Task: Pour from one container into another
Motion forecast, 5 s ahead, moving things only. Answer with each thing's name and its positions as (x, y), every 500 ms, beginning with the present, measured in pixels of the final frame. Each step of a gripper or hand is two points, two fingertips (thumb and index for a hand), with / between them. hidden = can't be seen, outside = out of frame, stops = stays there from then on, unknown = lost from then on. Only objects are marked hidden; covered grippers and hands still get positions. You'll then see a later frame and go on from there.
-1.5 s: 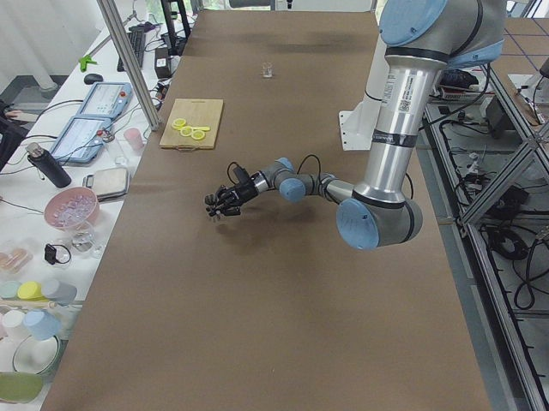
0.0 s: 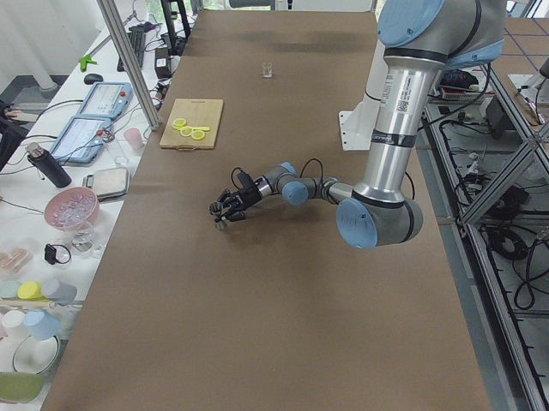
robot's left gripper: (215, 221)/(211, 214) (219, 223)/(211, 210) (223, 222)/(213, 205) (222, 217)/(213, 200) (217, 207)/(209, 191) (218, 189)/(213, 176) (224, 183)/(224, 173) (234, 178)/(242, 169) (235, 173)/(250, 164) (218, 181)/(238, 171) (204, 222)/(223, 203)

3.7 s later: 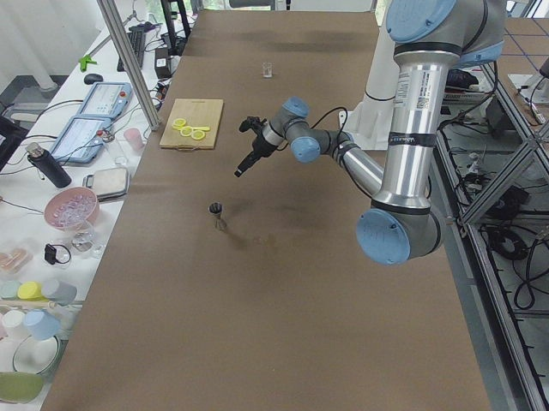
robot's left gripper: (237, 176)/(248, 167) (231, 173)/(248, 163) (207, 197)/(228, 183) (208, 245)/(225, 223) (236, 275)/(247, 247) (258, 286)/(263, 255) (269, 296)/(272, 265) (272, 302)/(274, 270) stops

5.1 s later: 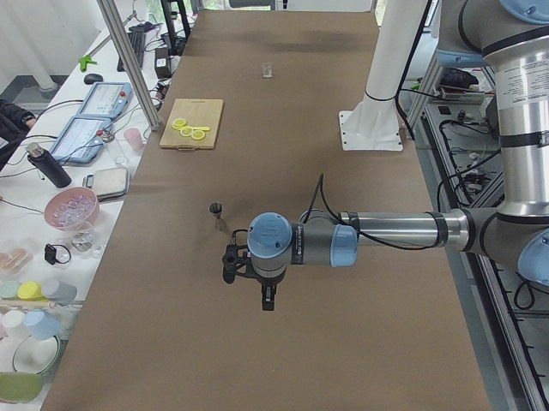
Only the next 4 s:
human hand: (33, 123)/(30, 128) (41, 111)/(40, 114) (48, 99)/(51, 99) (55, 87)/(61, 85) (66, 78)/(72, 74) (75, 70)/(82, 64) (74, 70)/(80, 64) (72, 70)/(77, 63) (70, 70)/(75, 63)

